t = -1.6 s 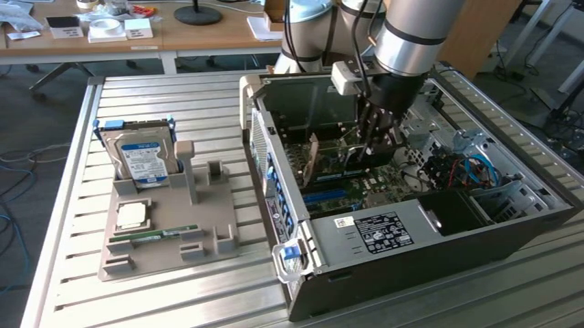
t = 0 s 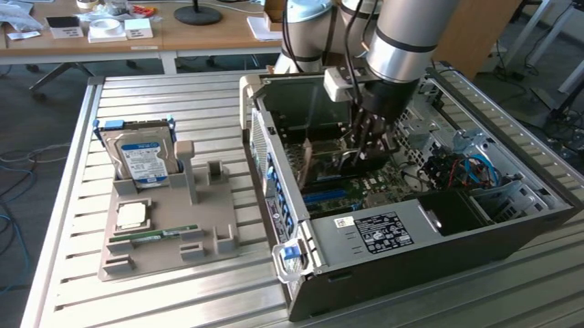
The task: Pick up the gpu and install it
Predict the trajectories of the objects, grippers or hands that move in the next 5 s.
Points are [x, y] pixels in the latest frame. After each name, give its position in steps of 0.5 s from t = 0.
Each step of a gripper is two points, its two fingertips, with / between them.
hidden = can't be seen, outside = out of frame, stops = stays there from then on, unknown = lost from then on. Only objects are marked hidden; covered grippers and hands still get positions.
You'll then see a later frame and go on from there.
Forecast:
graphics card: [344, 165] [343, 167] [341, 169] [340, 171] [338, 172] [337, 173] [337, 173] stops
gripper: [355, 155]/[359, 163] [354, 157]/[358, 165] [352, 160]/[355, 167] [350, 162]/[354, 169] [349, 164]/[353, 171] [348, 165]/[352, 173] [347, 165]/[351, 173] [346, 166]/[349, 173] stops

